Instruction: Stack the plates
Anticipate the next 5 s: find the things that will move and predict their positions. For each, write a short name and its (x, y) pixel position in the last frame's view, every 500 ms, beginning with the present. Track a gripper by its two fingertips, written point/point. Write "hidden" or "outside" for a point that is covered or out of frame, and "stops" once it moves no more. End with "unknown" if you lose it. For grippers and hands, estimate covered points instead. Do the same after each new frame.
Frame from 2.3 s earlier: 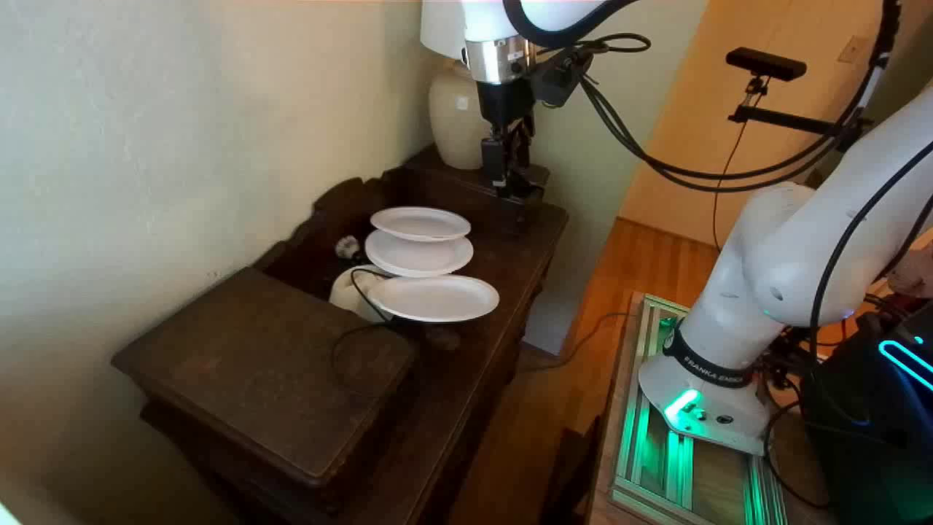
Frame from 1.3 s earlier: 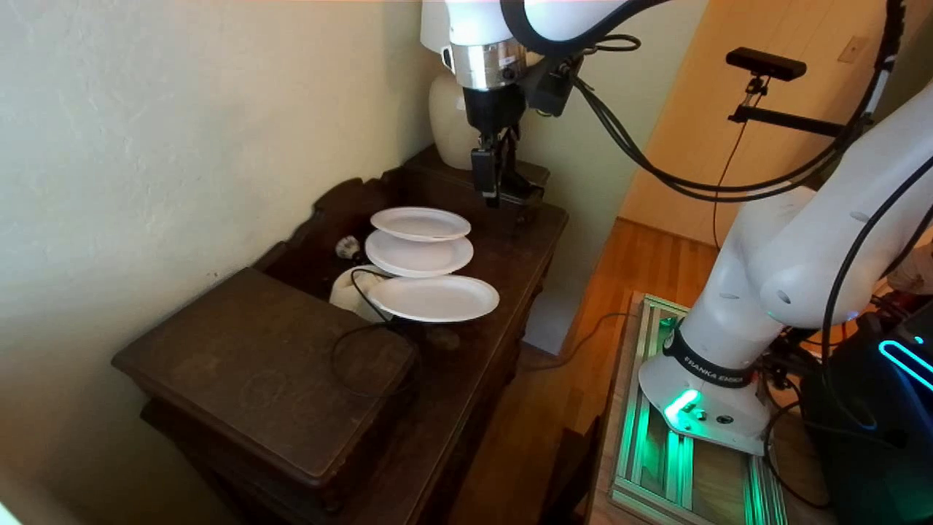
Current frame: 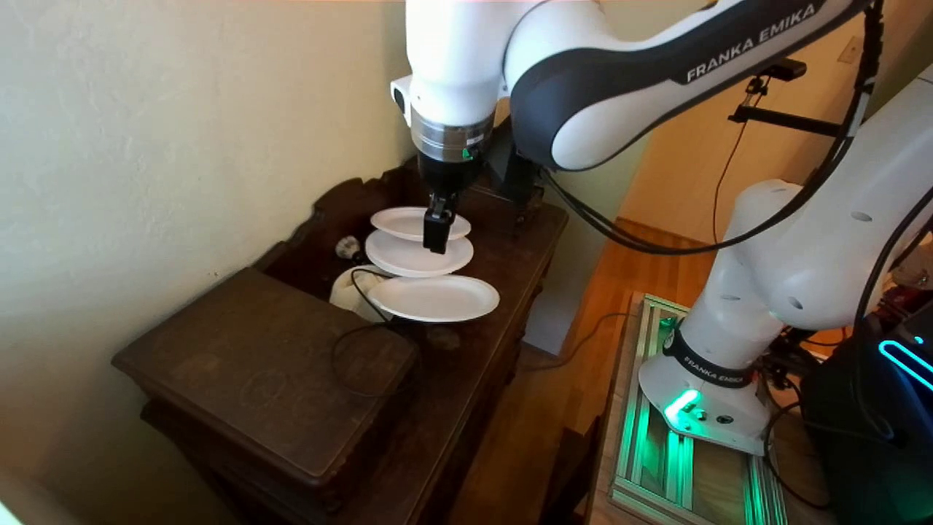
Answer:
white paper plate: (433, 299) (433, 299) (433, 299) (433, 299) (433, 299) (433, 299) (432, 300) (430, 299) (424, 290) (423, 269) (442, 241)
gripper: (451, 201)/(437, 246) (452, 245)/(442, 292) (449, 266)/(441, 313) (446, 278)/(439, 325) (444, 285)/(437, 330) (439, 297)/(434, 330) (432, 311)/(430, 330) (429, 314)/(428, 317) (421, 293)/(420, 296) (421, 273)/(420, 275) (444, 247)/(443, 250)

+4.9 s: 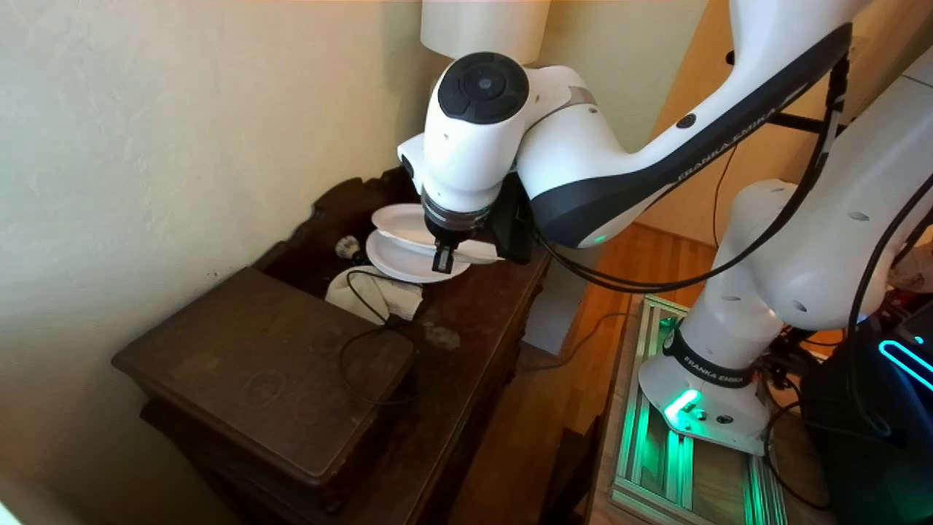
white paper plate: (442, 245) (433, 227) (417, 219) (427, 217) (432, 212) (430, 214) (431, 214) (429, 214) (426, 215) (418, 217) (421, 220)
gripper: (441, 252)/(440, 254) (438, 229)/(438, 231) (422, 232)/(422, 235) (433, 231)/(433, 233) (436, 226)/(436, 228) (435, 227)/(435, 229) (435, 226)/(434, 227) (433, 224)/(433, 225) (431, 224)/(430, 225) (423, 220)/(421, 231) (422, 218)/(419, 247)

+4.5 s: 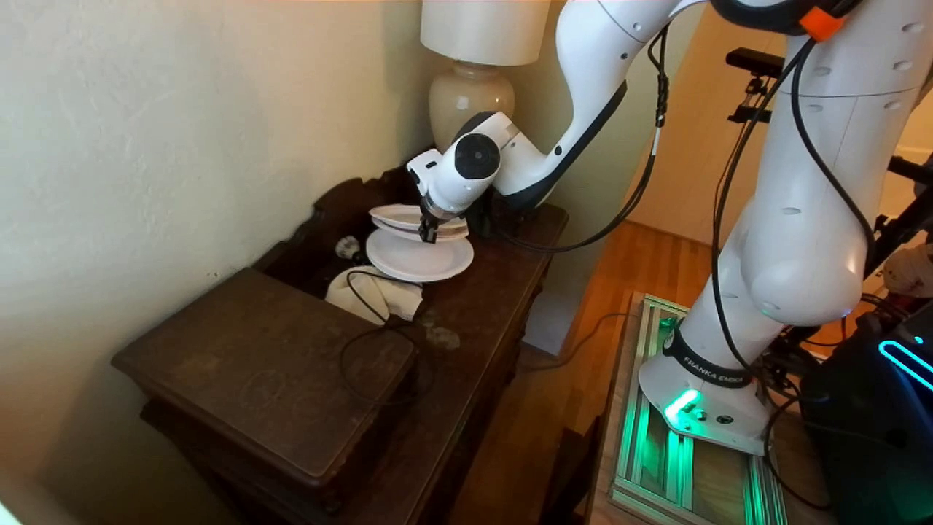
white paper plate: (418, 217) (420, 220) (421, 222) (421, 222) (422, 225) (422, 231) (423, 237) (425, 241) stops
white paper plate: (421, 226) (421, 226) (421, 226) (421, 226) (422, 229) (422, 234) (423, 240) (425, 244) stops
gripper: (423, 220)/(421, 229) (422, 219)/(419, 246) (423, 220)/(419, 254) (419, 226)/(416, 242) (416, 232)/(416, 236) (410, 231)/(410, 235) (411, 249)/(411, 253) (422, 251)/(421, 255) (422, 241)/(419, 264) (413, 230)/(407, 270) (423, 245)/(418, 283)

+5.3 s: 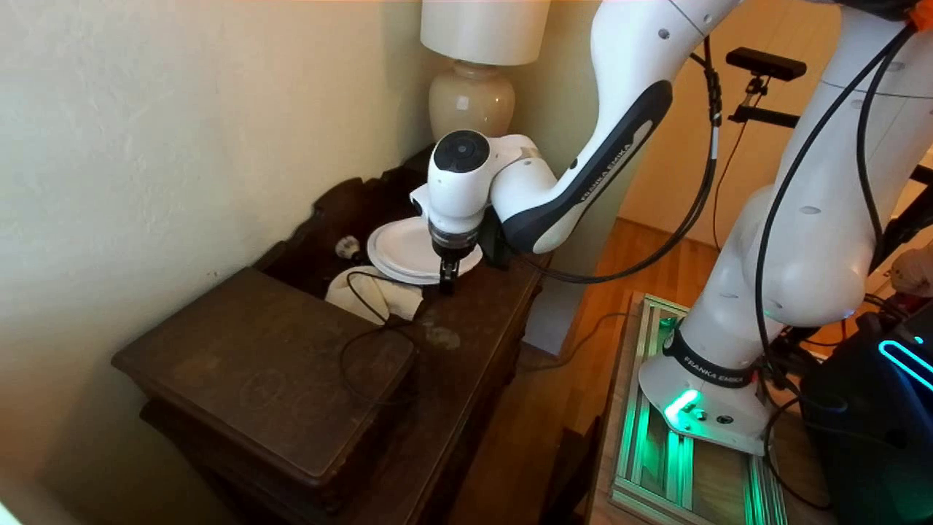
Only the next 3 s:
gripper: (449, 253)/(444, 290) (478, 264)/(469, 287) (482, 273)/(478, 279) (472, 275)/(471, 276) (461, 272)/(461, 272) (462, 273)/(458, 279) (480, 204)/(467, 222)

